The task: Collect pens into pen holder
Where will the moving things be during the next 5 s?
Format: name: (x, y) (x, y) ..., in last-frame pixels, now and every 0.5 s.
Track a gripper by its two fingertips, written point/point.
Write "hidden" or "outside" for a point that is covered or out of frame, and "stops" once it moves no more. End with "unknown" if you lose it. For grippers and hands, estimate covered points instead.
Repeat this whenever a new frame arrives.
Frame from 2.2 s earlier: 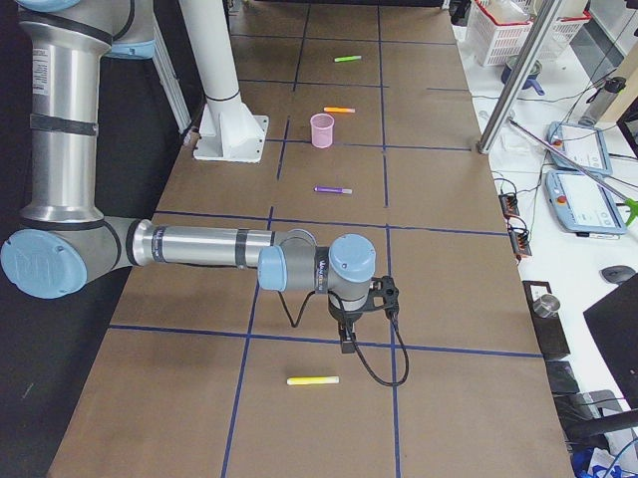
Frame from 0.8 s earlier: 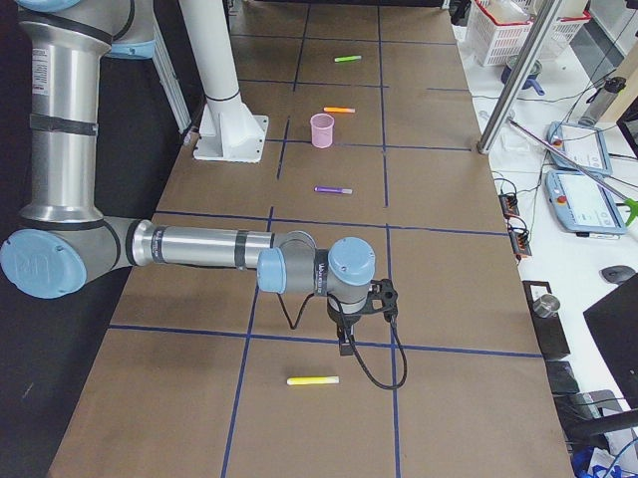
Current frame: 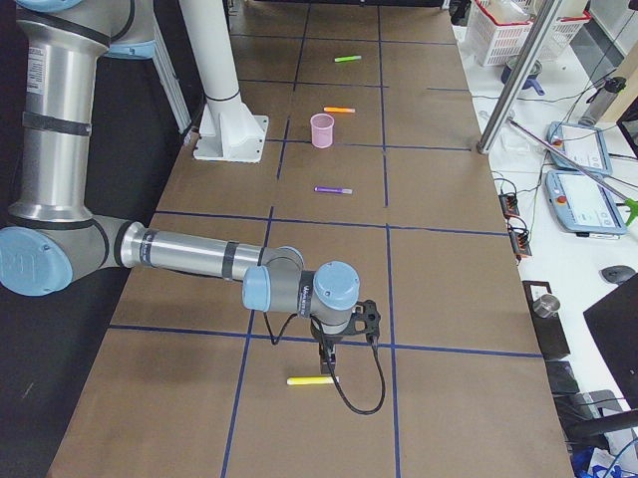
robot's left gripper: outside/(361, 7) (367, 19)/(366, 27) (362, 34)/(362, 43) (360, 40)/(359, 50) (360, 43)/(359, 53) (360, 46)/(359, 56) (357, 49)/(357, 59) (357, 50)/(357, 60) (357, 53)/(357, 63) stops
robot's right gripper: (324, 329)/(326, 364) (321, 331)/(323, 366) (316, 344)/(317, 380) (312, 366)/(314, 401) (312, 364)/(314, 399) (312, 363)/(315, 397) stops

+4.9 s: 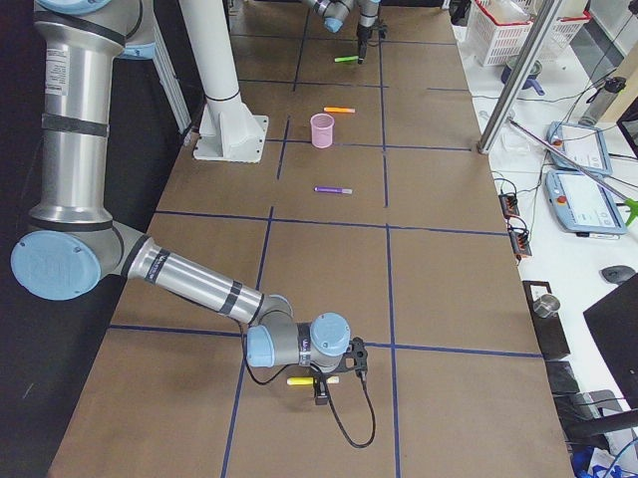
green pen: (348, 59) (347, 59) (347, 59) (347, 59) (350, 58) (359, 52) (368, 46) (374, 56) (377, 76) (368, 89) (350, 97)
robot's left gripper: (357, 55)/(358, 65) (358, 55)/(358, 65) (357, 57)/(358, 65) (357, 60)/(358, 64) (358, 61)/(358, 63) (364, 55)/(364, 56) (378, 46)/(378, 48) (401, 47)/(400, 49) (401, 66)/(400, 68) (385, 86)/(383, 88) (359, 93)/(357, 94)

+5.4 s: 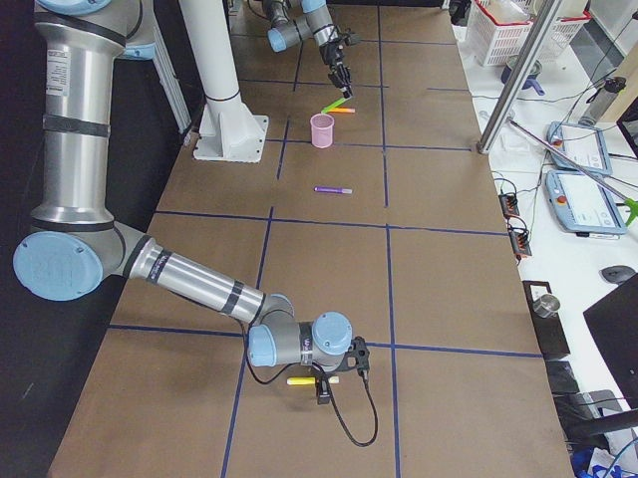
yellow pen: (313, 380) (313, 380) (313, 380) (313, 380) (313, 380) (313, 380) (313, 380) (321, 371) (333, 355) (346, 339) (361, 290)
robot's left gripper: (349, 100)/(347, 101) (348, 105)/(346, 106) (345, 112)/(343, 113) (345, 110)/(341, 113) (347, 105)/(337, 109) (360, 95)/(352, 101) (364, 84)/(360, 92) (361, 79)/(359, 87) (358, 80)/(356, 89) (355, 87)/(353, 97) (356, 95)/(353, 106)
robot's right gripper: (316, 360)/(320, 394) (316, 360)/(319, 394) (316, 360)/(319, 394) (316, 360)/(319, 394) (316, 360)/(319, 394) (316, 361)/(319, 394) (316, 367)/(318, 390) (316, 372)/(317, 387) (323, 369)/(324, 375) (350, 335)/(352, 341) (381, 263)/(384, 268)

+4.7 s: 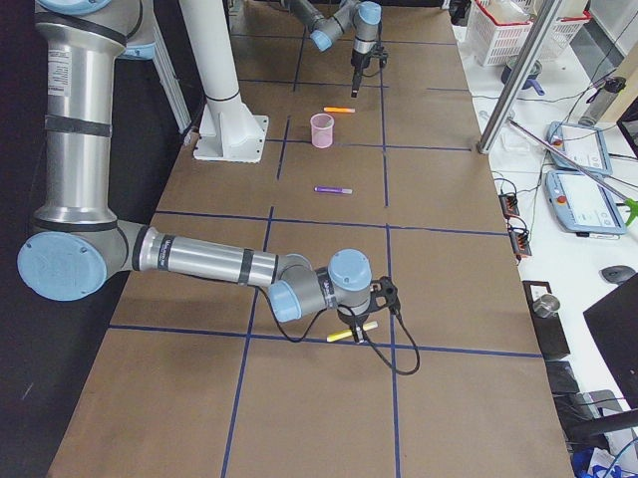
yellow pen: (352, 332) (368, 256) (384, 181) (375, 136) (361, 108) (348, 101) (339, 101) (334, 104) (332, 110) (330, 114) (327, 119)
robot's left gripper: (355, 91)/(352, 101) (354, 98)/(351, 109) (352, 101)/(349, 113) stops
robot's right gripper: (367, 305)/(369, 310) (386, 228)/(389, 233) (386, 172)/(389, 176) (380, 130)/(383, 133) (361, 103)/(363, 106) (348, 93)/(350, 96) (339, 95)/(340, 98) (334, 103)/(336, 106) (333, 106)/(335, 109) (332, 102)/(338, 113) (337, 96)/(345, 113)

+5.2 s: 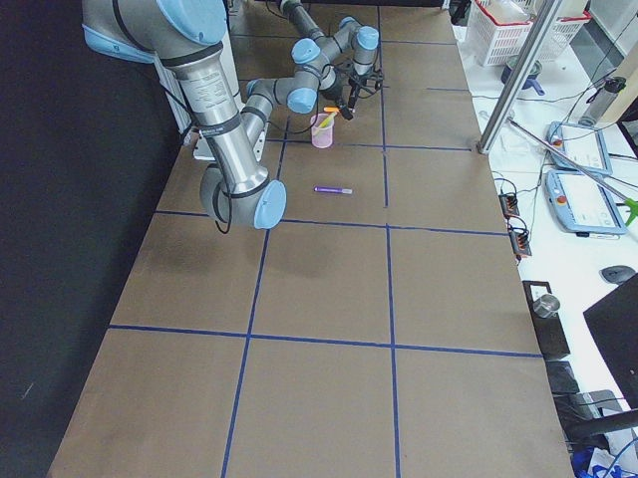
orange pen: (339, 110) (339, 110) (339, 110) hidden hidden (371, 72) (372, 73) (374, 75) (372, 77) (361, 80) (350, 91)
robot's left gripper: (351, 104)/(348, 115) (351, 106)/(348, 115) (349, 111)/(349, 113) (353, 108)/(352, 110) (372, 90)/(371, 91) (381, 74)/(381, 75) (389, 65)/(389, 66) (389, 68)/(389, 69) (384, 70)/(383, 71) (373, 71)/(372, 72) (353, 85)/(352, 86)
robot's right gripper: (342, 101)/(350, 118) (353, 107)/(361, 125) (358, 106)/(365, 125) (364, 110)/(371, 129) (362, 133)/(367, 151) (355, 158)/(359, 175) (349, 173)/(352, 190) (345, 176)/(347, 192) (341, 181)/(344, 198) stops

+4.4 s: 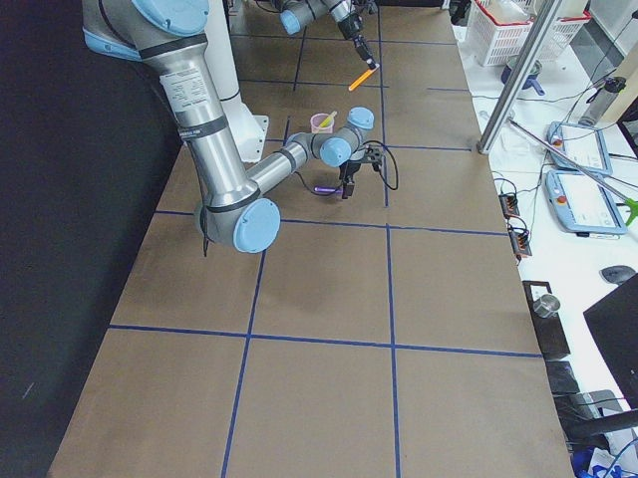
orange pen: (364, 78) (353, 89) (342, 100) (330, 111) (328, 116) (325, 121) stops
robot's left gripper: (375, 70)/(375, 71) (357, 82)/(357, 83) (343, 93)/(342, 94) (339, 104)/(338, 105) (338, 107)/(337, 108) (338, 102)/(333, 108) (343, 94)/(338, 100) (364, 78)/(361, 84) (382, 50)/(379, 58) (393, 30)/(391, 37) (398, 18)/(395, 26)
robot's right gripper: (341, 180)/(344, 198) (341, 179)/(343, 197) (341, 178)/(343, 196) (340, 179)/(343, 197) (340, 179)/(342, 197) (340, 178)/(342, 196) (340, 179)/(342, 196) (340, 181)/(341, 196) (341, 187)/(342, 193) (343, 188)/(343, 191) (348, 183)/(348, 186)

